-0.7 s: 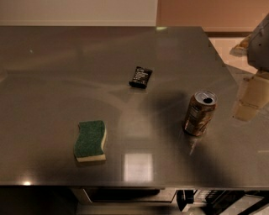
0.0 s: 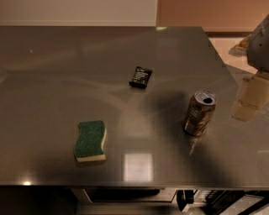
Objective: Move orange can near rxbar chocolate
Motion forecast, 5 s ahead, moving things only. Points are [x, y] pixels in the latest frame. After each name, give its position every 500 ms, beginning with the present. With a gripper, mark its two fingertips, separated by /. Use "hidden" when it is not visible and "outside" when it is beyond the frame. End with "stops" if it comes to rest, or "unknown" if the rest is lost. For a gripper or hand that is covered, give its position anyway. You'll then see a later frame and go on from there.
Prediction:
orange soda can: [200, 113] [200, 113] [200, 113] [200, 113] [199, 113] [199, 113] [192, 104] [181, 89] [171, 78] [165, 73] [163, 72]
robot gripper with beige fingers: [238, 119]/[230, 52] [228, 121]/[221, 59] [218, 124]/[212, 65] [210, 124]/[204, 73] [203, 121]/[198, 82] [196, 118]/[192, 91] [186, 107]/[183, 85] [174, 91]/[173, 71] [165, 79]/[164, 61] [160, 74]/[158, 57] [157, 73]/[156, 57]

